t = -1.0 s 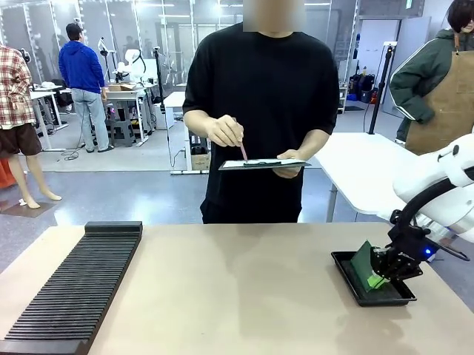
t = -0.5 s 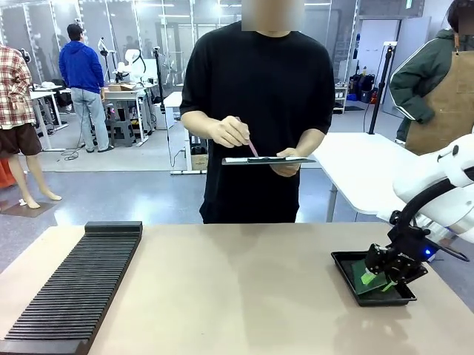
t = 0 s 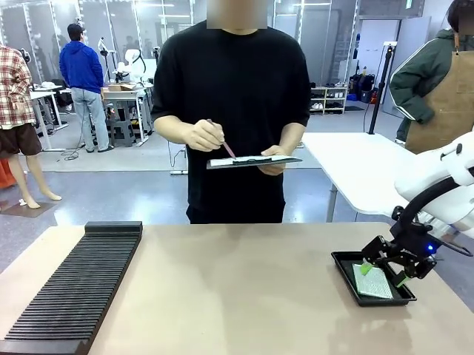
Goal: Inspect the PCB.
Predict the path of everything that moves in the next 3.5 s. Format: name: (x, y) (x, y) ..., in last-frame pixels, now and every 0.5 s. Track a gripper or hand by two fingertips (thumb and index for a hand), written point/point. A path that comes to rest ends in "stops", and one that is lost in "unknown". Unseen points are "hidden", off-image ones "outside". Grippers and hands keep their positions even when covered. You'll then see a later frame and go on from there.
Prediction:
clipboard with white paper: (253, 161) (257, 173) (257, 175) (257, 175) (250, 167) (244, 160) (249, 156) (254, 154)
pink pen: (222, 139) (195, 142) (195, 147) (195, 149) (198, 138) (215, 138) (233, 137) (244, 137)
human hand on the left: (221, 132)/(223, 141) (193, 141)/(193, 146) (191, 144)/(193, 150) (188, 146)/(193, 151) (189, 136)/(198, 141) (206, 130)/(215, 140) (233, 133)/(238, 144) (250, 136)/(252, 147)
human hand on the right: (262, 153)/(258, 166) (261, 158)/(259, 172) (261, 159)/(260, 172) (261, 159)/(260, 173) (261, 157)/(260, 172) (264, 153)/(260, 164) (270, 151)/(264, 160) (275, 151)/(267, 158)
robot's right gripper: (392, 286)/(362, 274) (397, 279)/(365, 267) (398, 280)/(365, 268) (398, 280)/(365, 268) (397, 278)/(365, 267) (417, 243)/(387, 221) outside/(467, 193) outside

